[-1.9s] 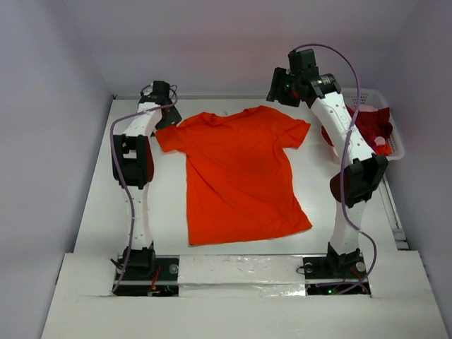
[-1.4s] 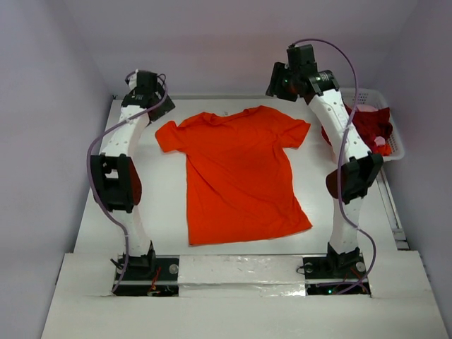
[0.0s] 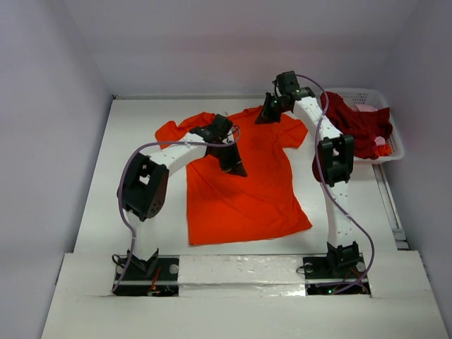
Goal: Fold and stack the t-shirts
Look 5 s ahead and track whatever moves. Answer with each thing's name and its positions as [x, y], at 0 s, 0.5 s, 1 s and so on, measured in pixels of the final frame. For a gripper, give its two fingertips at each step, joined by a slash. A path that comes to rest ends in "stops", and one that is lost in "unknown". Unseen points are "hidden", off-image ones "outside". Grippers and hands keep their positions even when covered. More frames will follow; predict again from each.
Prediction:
left gripper: [244, 177]/[247, 175] [245, 180]/[248, 179] [246, 183]/[249, 182] [247, 186]/[250, 186] [243, 186]/[246, 186] [231, 183]/[234, 182] [221, 199]/[224, 198] [224, 199]/[227, 199] stops
right gripper: [255, 122]/[258, 124] [258, 122]/[261, 124] [262, 123]/[264, 124] [265, 123]/[268, 124] [268, 129]/[271, 130] [267, 124]/[270, 126] [266, 131]/[269, 132] [265, 141]/[268, 142] [264, 147]/[267, 148] [262, 150]/[265, 151] [265, 153]/[268, 154]

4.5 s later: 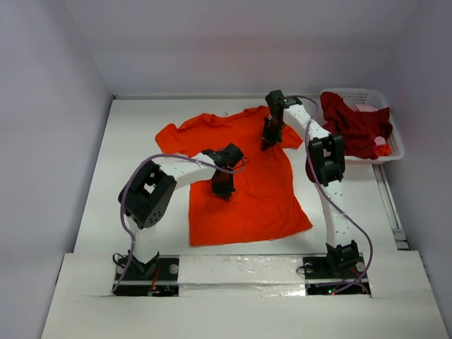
left gripper: [226, 201]/[229, 200] [227, 201]/[230, 201] [220, 204]/[223, 204] [214, 207]/[217, 206] [211, 208]/[215, 207] [198, 198]/[222, 193] [178, 163]/[209, 150] [178, 164]/[206, 153] [188, 178]/[210, 171] [220, 199]/[224, 197] [232, 211]/[237, 210]
right gripper: [262, 150]/[265, 151] [265, 153]/[268, 154] [268, 157]/[271, 157] [269, 157]/[272, 158] [269, 157]/[272, 157] [267, 147]/[280, 150] [262, 123]/[282, 127] [267, 114]/[284, 119] [274, 113]/[285, 117] [275, 123]/[278, 124] [241, 116]/[244, 117]

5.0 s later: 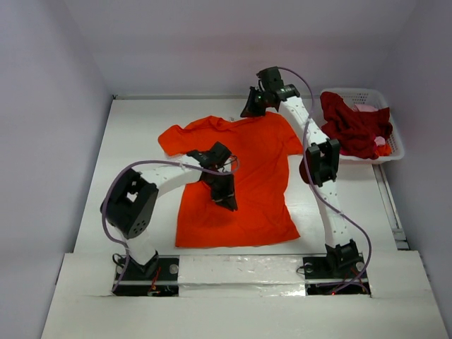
left gripper: [232, 211]/[237, 210] [240, 218]/[245, 216] [242, 218]/[246, 217] [242, 219]/[246, 218] [242, 219]/[246, 218] [241, 220]/[246, 218] [239, 223]/[243, 222] [237, 227]/[241, 226] [224, 225]/[228, 223] [211, 223]/[216, 221] [200, 220]/[205, 218]
right gripper: [241, 116]/[244, 117] [247, 123]/[250, 124] [254, 128]/[257, 130] [260, 133]/[263, 135] [265, 140]/[268, 141] [268, 146]/[271, 146] [272, 149]/[274, 150] [275, 153]/[278, 154] [276, 159]/[279, 160] [276, 164]/[279, 165] [276, 171]/[279, 172]

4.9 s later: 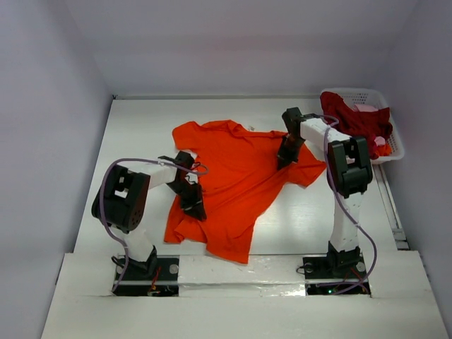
left gripper: [201, 221]/[206, 219] [194, 215]/[199, 213] [186, 203]/[192, 201] [177, 195]/[183, 192] [173, 188]/[179, 185] [168, 186]/[177, 182] [180, 200]/[187, 196] [187, 211]/[194, 208] [190, 218]/[196, 215] [191, 225]/[197, 222] [194, 234]/[200, 231]
right gripper: [277, 169]/[280, 169] [273, 180]/[275, 182] [271, 192]/[274, 194] [274, 206]/[277, 207] [273, 185]/[276, 186] [266, 153]/[269, 155] [250, 148]/[252, 150] [241, 148]/[244, 149] [246, 154]/[249, 156] [261, 149]/[264, 150] [276, 139]/[279, 141]

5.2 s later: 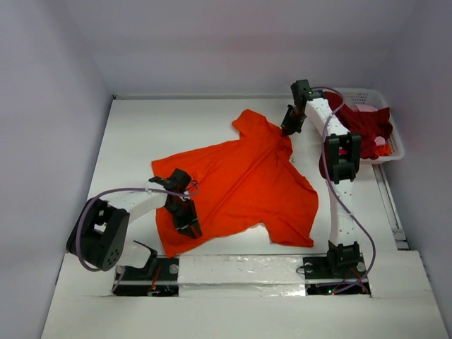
left gripper: [195, 238]/[202, 235] [197, 215]/[204, 212] [198, 189]/[205, 186] [186, 177]/[193, 174] [175, 174]/[183, 171] [173, 173]/[180, 170] [172, 174]/[179, 171] [172, 172]/[179, 170] [169, 166]/[176, 164] [167, 161]/[173, 158] [165, 155]/[172, 152]
right gripper: [281, 135]/[284, 136] [271, 129]/[273, 131] [262, 140]/[264, 141] [265, 155]/[268, 156] [271, 177]/[274, 179] [272, 196]/[275, 197] [272, 204]/[275, 206] [271, 217]/[274, 218] [271, 219]/[274, 221] [272, 222]/[275, 224] [272, 223]/[274, 225]

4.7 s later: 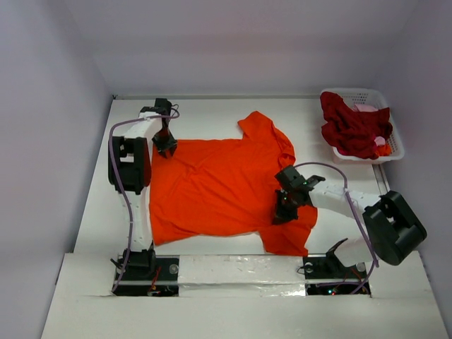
left gripper: [166, 158]/[172, 155] [165, 152]/[171, 150] [162, 149]/[171, 146] [157, 149]/[173, 144] [144, 135]/[170, 120] [142, 137]/[170, 120] [143, 136]/[170, 119] [148, 134]/[174, 117] stops
right gripper: [272, 223]/[275, 225] [271, 224]/[274, 225] [270, 221]/[273, 222] [269, 213]/[272, 214] [278, 140]/[294, 146] [280, 111]/[296, 117] [265, 106]/[275, 111] [256, 93]/[265, 99] [262, 99]/[272, 104] [266, 108]/[277, 113] [268, 117]/[278, 121]

